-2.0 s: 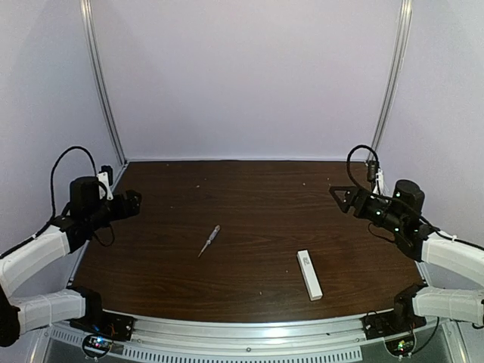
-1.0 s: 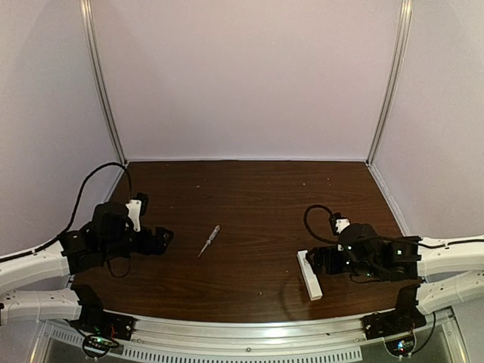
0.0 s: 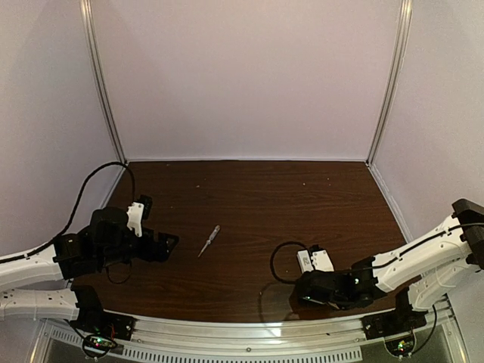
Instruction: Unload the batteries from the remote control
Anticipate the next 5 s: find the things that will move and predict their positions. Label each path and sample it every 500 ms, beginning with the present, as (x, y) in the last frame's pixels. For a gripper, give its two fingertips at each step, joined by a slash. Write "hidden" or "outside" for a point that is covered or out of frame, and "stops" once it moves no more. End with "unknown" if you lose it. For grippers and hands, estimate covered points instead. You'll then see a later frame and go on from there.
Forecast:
white remote control: (309, 275) (305, 274) (296, 270) (282, 253) (270, 243) (256, 256) (250, 270) (244, 271) (238, 270) stops
white battery cover: (310, 274) (306, 273) (298, 267) (283, 251) (271, 241) (256, 254) (251, 267) (245, 269) (239, 268) stops
left gripper: (179, 238)/(167, 254) (181, 240)/(168, 256) (184, 242)/(174, 257) (185, 240)/(194, 249) (196, 239)/(206, 256) (214, 246)/(216, 273) (218, 254)/(214, 281) (216, 258)/(215, 281) (216, 262)/(215, 277) stops
right gripper: (299, 291)/(321, 292) (300, 290)/(318, 289) (296, 285)/(311, 280) (282, 265)/(296, 258) (272, 253)/(284, 245) (262, 265)/(271, 255) (257, 279)/(265, 267) (252, 280)/(260, 269) (245, 279)/(253, 267) (244, 280)/(252, 267) (239, 268)/(255, 273)

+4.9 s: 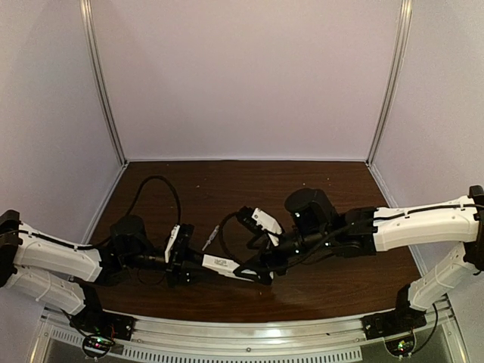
right gripper: (234, 272)/(253, 278) (255, 256)/(261, 261) (266, 247)/(268, 252) (257, 262)/(262, 270) (253, 268)/(258, 277) (254, 269)/(258, 277) (257, 269)/(262, 278) (256, 270)/(261, 278) (254, 270)/(259, 278) (250, 272)/(256, 279) (249, 272)/(255, 279)

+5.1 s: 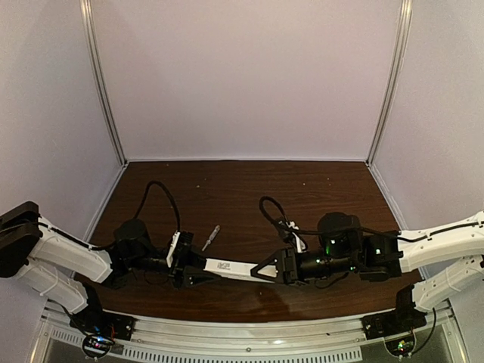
white remote control: (240, 271) (242, 270) (245, 269) (248, 269) stops
white battery cover: (241, 268) (243, 268) (245, 267) (249, 266) stops
left gripper: (218, 266)/(216, 278) (218, 266)/(217, 278) (221, 265)/(220, 277) (227, 263)/(225, 275) (230, 264)/(230, 275) (228, 265)/(227, 276) (228, 263)/(227, 274) (229, 263)/(229, 274) stops
right gripper: (250, 271)/(256, 279) (258, 273)/(263, 279) (257, 270)/(262, 278) (248, 269)/(254, 276) (248, 270)/(254, 277) (250, 271)/(255, 277) (260, 266)/(264, 274) (257, 265)/(262, 274) (254, 266)/(259, 274) (259, 267)/(264, 274) (268, 263)/(272, 271)

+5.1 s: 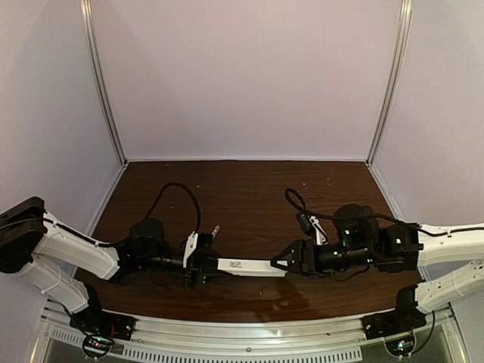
white remote control: (252, 268) (252, 268) (252, 268) (253, 268) (253, 268) (252, 268) (252, 268) (252, 266) (250, 262) (245, 262) (240, 261)
white battery cover: (252, 265) (252, 265) (252, 266) (253, 266) (253, 266) (253, 266) (254, 263) (256, 255) (261, 244) (281, 227) (321, 221)
right gripper: (270, 262)/(274, 271) (274, 264)/(277, 271) (276, 265)/(278, 271) (279, 266)/(281, 271) (283, 267)/(283, 271) (282, 268)/(284, 272) (284, 265)/(285, 268) (286, 258)/(287, 262) (289, 246)/(289, 250) (303, 231)/(303, 235) (325, 227)/(326, 231)

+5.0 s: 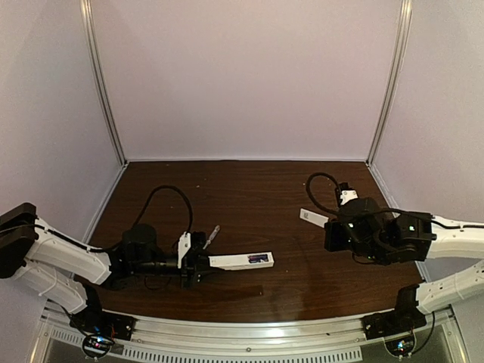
white remote control: (240, 262) (234, 256) (232, 256) (235, 258) (240, 263) (251, 271) (254, 276) (255, 281) stops
white battery cover: (321, 221) hidden hidden hidden (318, 237) stops
left gripper: (224, 260)/(224, 270) (218, 256)/(219, 266) (216, 256)/(217, 266) (219, 258)/(220, 268) (225, 262)/(225, 271) (237, 267)/(235, 278) (240, 270)/(240, 282) (240, 270)/(242, 285) (234, 254)/(240, 276) (208, 243)/(219, 253) (195, 247)/(204, 253)
right gripper: (325, 226)/(327, 230) (318, 247)/(321, 249) (315, 250)/(324, 251) (303, 249)/(320, 259) (298, 250)/(317, 270) (293, 257)/(313, 276) (292, 258)/(312, 277) (291, 259)/(312, 277) (292, 259)/(312, 278) (288, 252)/(307, 271) (283, 253)/(301, 271)

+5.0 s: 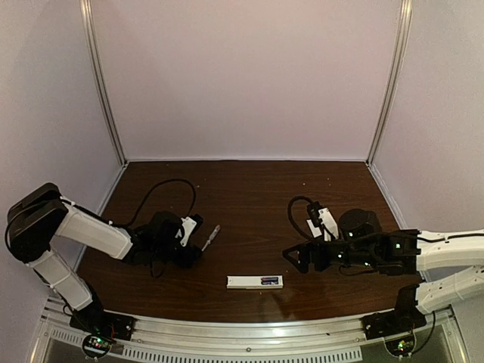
small clear-handled screwdriver: (209, 240) (210, 240) (214, 240) (219, 241) (228, 244) (235, 250) (238, 252) (238, 254) (239, 255) stops
left gripper: (194, 247)/(203, 253) (205, 243)/(212, 247) (209, 241)/(214, 244) (215, 241)/(219, 244) (225, 243)/(227, 247) (232, 249)/(233, 253) (234, 251)/(235, 255) (235, 252)/(236, 257) (236, 253)/(236, 258) (237, 253)/(237, 259) (235, 247)/(237, 266)
right gripper: (283, 253)/(301, 271) (281, 254)/(299, 271) (283, 251)/(301, 269) (285, 247)/(303, 267) (282, 247)/(300, 265) (266, 248)/(277, 258) (248, 244)/(256, 254) (238, 246)/(244, 255) (235, 250)/(239, 257) (237, 252)/(240, 258) (236, 255)/(238, 259)

